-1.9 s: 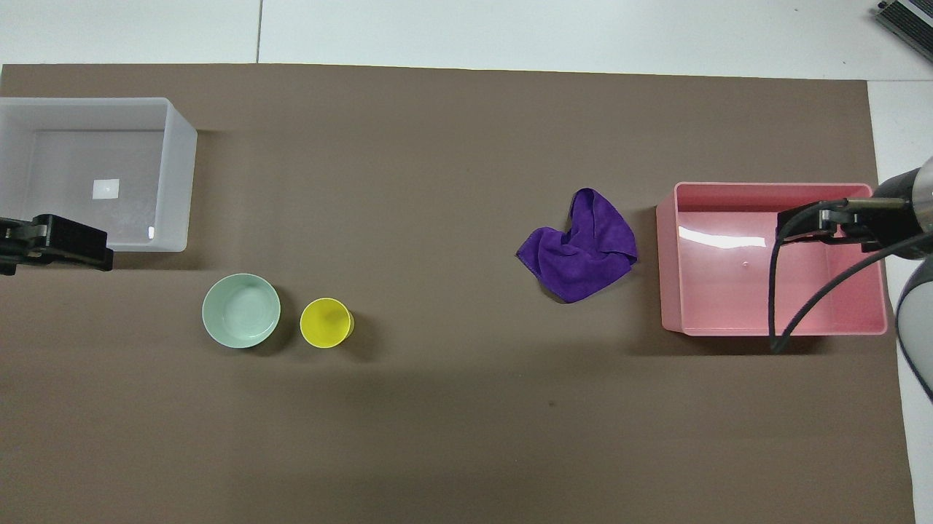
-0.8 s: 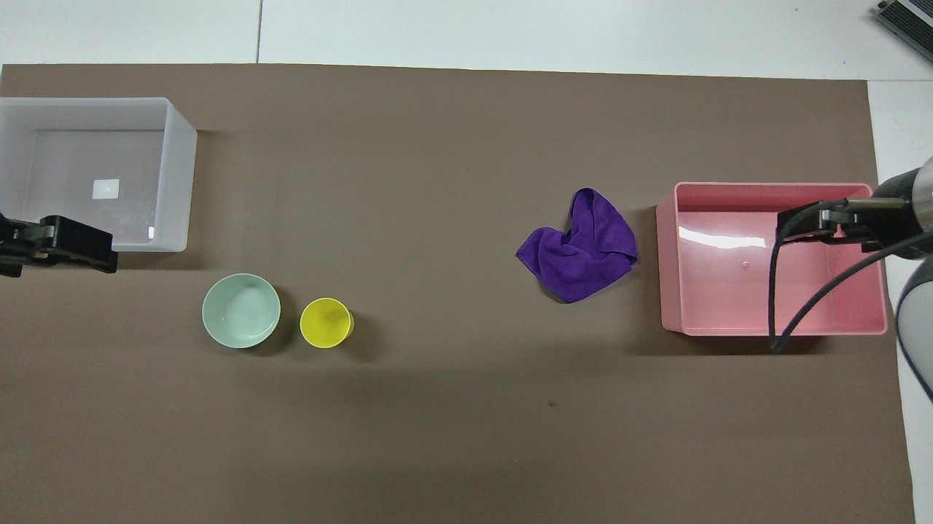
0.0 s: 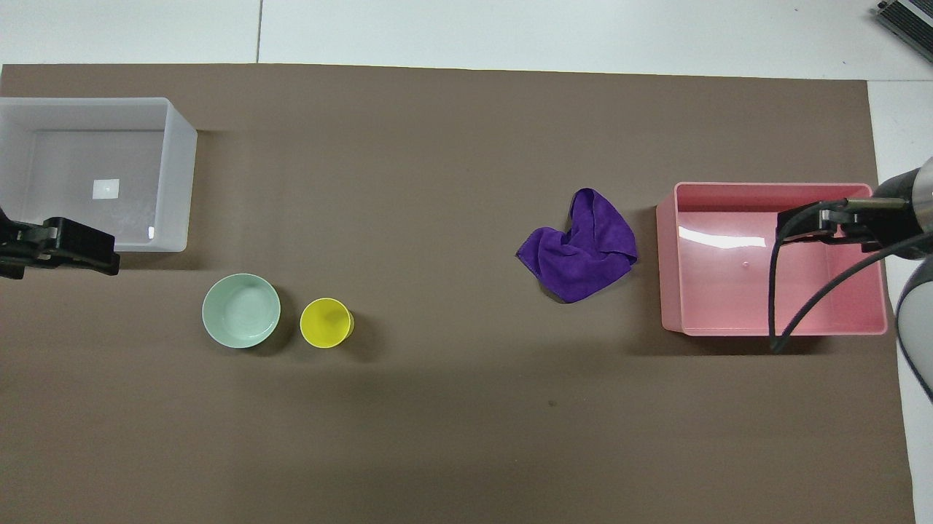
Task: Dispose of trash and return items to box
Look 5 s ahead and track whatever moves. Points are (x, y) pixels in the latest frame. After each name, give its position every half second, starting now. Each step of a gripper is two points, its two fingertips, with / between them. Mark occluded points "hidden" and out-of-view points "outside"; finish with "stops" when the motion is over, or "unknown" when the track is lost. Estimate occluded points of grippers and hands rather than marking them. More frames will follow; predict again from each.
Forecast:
mint green bowl: (241, 310) (241, 310) (241, 310) (241, 310) (234, 308) (203, 299) (91, 229) (78, 172) (94, 175) (107, 177) (108, 178)
robot's left gripper: (113, 262)/(26, 266) (120, 268)/(34, 271) (178, 297)/(107, 300) (235, 307)/(179, 310) (234, 320)/(206, 322) (185, 307)/(183, 307) (61, 240)/(58, 241) (38, 165)/(36, 165) (67, 187)/(65, 187) (75, 160)/(51, 169) (125, 171)/(60, 183)
robot's right gripper: (863, 242)/(783, 236) (863, 242)/(783, 236) (863, 242)/(783, 236) (870, 243)/(789, 236) (881, 243)/(800, 239) (843, 231)/(766, 230) (752, 219)/(684, 221) (660, 239)/(602, 243) (628, 250)/(575, 256) (610, 261)/(568, 270) (590, 266)/(587, 267)

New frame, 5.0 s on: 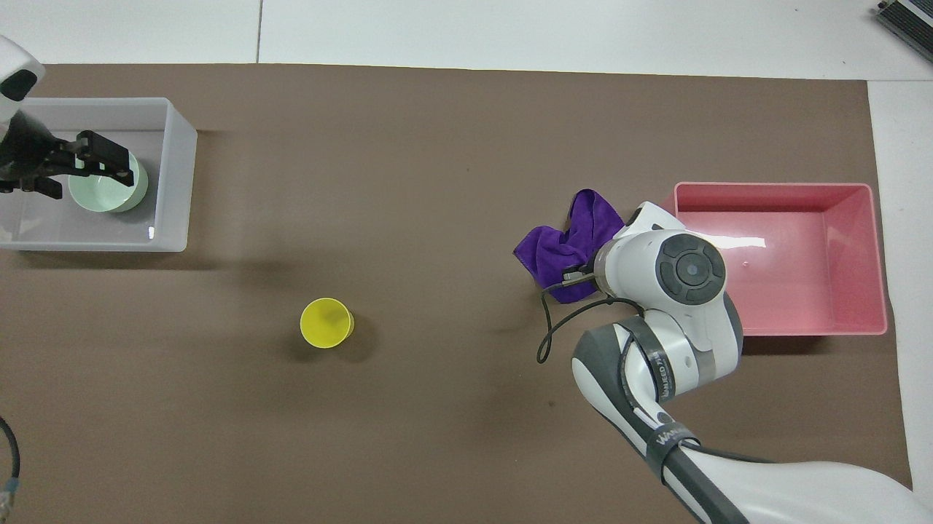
yellow cup: (327, 323) (327, 323) (327, 323) (324, 304) (218, 232) (100, 175) (77, 161) (101, 170) stops
purple cloth: (577, 249) (577, 245) (655, 227) (732, 224) (744, 254) (742, 266) stops
robot's left gripper: (128, 175)/(62, 186) (251, 283)/(190, 281) (319, 312)/(269, 311) (320, 309)/(313, 310) (222, 244)/(220, 244) (75, 180)/(73, 181) (52, 165)/(50, 165) (80, 168)/(75, 169) (72, 140)/(20, 152) (73, 166)/outside (96, 214)/(10, 222)
robot's right gripper: (589, 266)/(588, 266) (597, 255)/(596, 255) (679, 226)/(677, 226) (783, 213)/(782, 213) (809, 240)/(805, 239) (852, 236)/(796, 229) (910, 230)/(831, 220) (913, 232)/(834, 223) (913, 234)/(833, 224) (908, 237)/(829, 225) (893, 236)/(815, 225)

